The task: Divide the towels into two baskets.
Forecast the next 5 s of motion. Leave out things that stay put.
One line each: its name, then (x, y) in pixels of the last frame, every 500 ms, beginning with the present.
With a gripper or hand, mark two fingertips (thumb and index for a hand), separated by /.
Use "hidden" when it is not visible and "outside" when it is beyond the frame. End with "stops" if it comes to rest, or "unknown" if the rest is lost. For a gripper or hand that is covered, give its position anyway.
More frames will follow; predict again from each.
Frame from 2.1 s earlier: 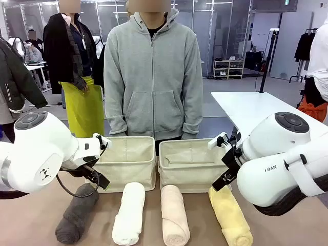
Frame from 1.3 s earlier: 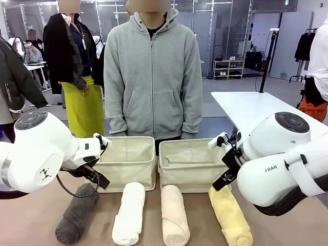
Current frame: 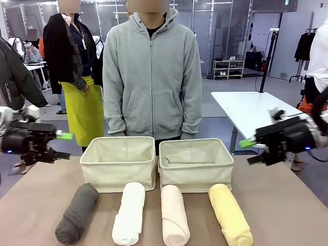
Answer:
hand on the left: outside outside outside (128, 134)/(121, 140) (128, 125)/(124, 135) (129, 126)/(124, 138) (126, 125)/(121, 137) (123, 125)/(118, 137) (122, 126)/(117, 138) stops
robot's left gripper: (68, 140)/(68, 157) outside outside outside outside outside outside (31, 179)/(16, 185) (51, 190)/(32, 189) (78, 205)/(57, 205) (82, 212)/(60, 211)
robot's right gripper: (251, 162)/(246, 145) outside outside stops

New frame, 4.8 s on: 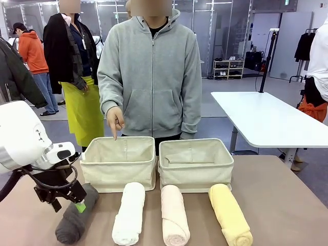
dark gray rolled towel: (77, 213) (77, 213) (78, 213) (78, 212) (72, 203) (60, 182) (62, 183) (71, 162) (108, 148) (117, 147) (113, 158)
hand on the left: (120, 128)/(115, 140) (120, 129)/(115, 142) (120, 129)/(115, 143) (120, 130)/(114, 144) (120, 131)/(115, 145) (121, 131)/(116, 145) (124, 131)/(118, 145) (124, 130)/(119, 143) (126, 130)/(121, 140) (130, 123)/(127, 129) outside
robot's left gripper: (82, 211)/(61, 210) (87, 218)/(64, 218) (86, 225)/(72, 225) (84, 224)/(75, 224) (74, 215)/(65, 213) (48, 200)/(50, 192) (49, 201)/(53, 192) (60, 177)/(64, 168) (102, 156)/(105, 149) (107, 154)/(110, 148) (106, 154)/(112, 145)

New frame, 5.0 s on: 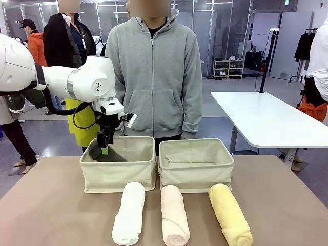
dark gray rolled towel: (113, 158) (117, 167) stops
hand on the left: outside outside outside outside outside outside outside (131, 137)/(125, 143) (128, 125)/(123, 135) (130, 130)/(125, 142) (128, 128)/(123, 140)
robot's left gripper: (106, 154)/(112, 145) (106, 151)/(112, 141) (107, 153)/(114, 143) (109, 150)/(114, 140) (90, 131)/(90, 127) (41, 158)/(40, 164) (18, 179)/(15, 190) (19, 178)/(16, 190) (19, 178)/(16, 189) (19, 178)/(16, 189) (26, 181)/(21, 193)

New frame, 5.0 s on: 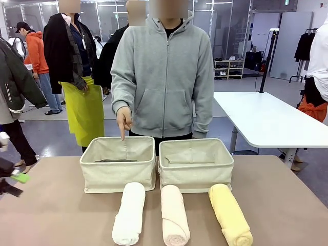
white rolled towel: (129, 214) (129, 214) (129, 214) (131, 214) (133, 213) (135, 213) (119, 195) (99, 173) (93, 157) (97, 146) (102, 140)
hand on the left: (128, 128)/(123, 140) (124, 128)/(119, 141) (124, 130)/(119, 143) (124, 131)/(119, 145) (125, 132)/(119, 146) (125, 132)/(120, 146) (126, 133)/(120, 146) (126, 133)/(120, 146) (126, 133)/(120, 145) stops
robot's left gripper: (26, 181)/(21, 193) (83, 188)/(69, 200) (115, 198)/(97, 208) (134, 203)/(116, 213) (143, 209)/(128, 217) (140, 212)/(135, 214) (136, 202)/(130, 204) (105, 175)/(99, 174) (93, 157)/(92, 153) (94, 156)/(93, 152) (106, 139)/(108, 135)

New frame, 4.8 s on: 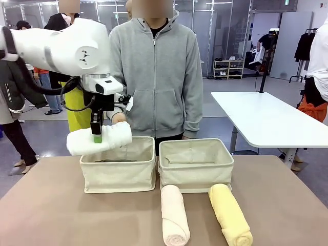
white rolled towel: (99, 139) (106, 143) (113, 146) (120, 150) (121, 150) (122, 151) (122, 154) stops
robot's left gripper: (100, 142)/(102, 138) (114, 141)/(115, 137) (118, 154)/(121, 146) (117, 153)/(120, 143) (118, 153)/(121, 142) (118, 153)/(121, 142) (116, 144)/(119, 133) (77, 145)/(76, 142) (41, 162)/(36, 168) (22, 181)/(22, 192) (17, 190)/(19, 203)

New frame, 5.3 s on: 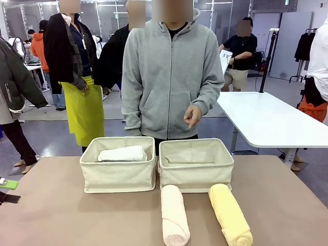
yellow rolled towel: (230, 216) (230, 216) (230, 216) (230, 216) (230, 216) (230, 216) (230, 216) (232, 216) (232, 217) (240, 208) (256, 204)
hand on the left: outside (141, 139)/(136, 146) (140, 139)/(134, 146) (136, 139)/(131, 146) (132, 139)/(126, 146) stops
hand on the right: (184, 119)/(189, 129) (191, 127)/(200, 142) (193, 131)/(204, 148) (191, 131)/(201, 148) (188, 131)/(197, 147) (186, 131)/(194, 147) (185, 129)/(193, 146) (186, 129)/(194, 146) (186, 130)/(195, 147) stops
robot's right gripper: outside outside outside (320, 195)/(304, 179) (280, 189)/(260, 180) (249, 194)/(227, 189) (235, 204)/(213, 202) (232, 210)/(215, 210) (229, 210)/(221, 210) (236, 198)/(227, 199) (245, 195)/(237, 199)

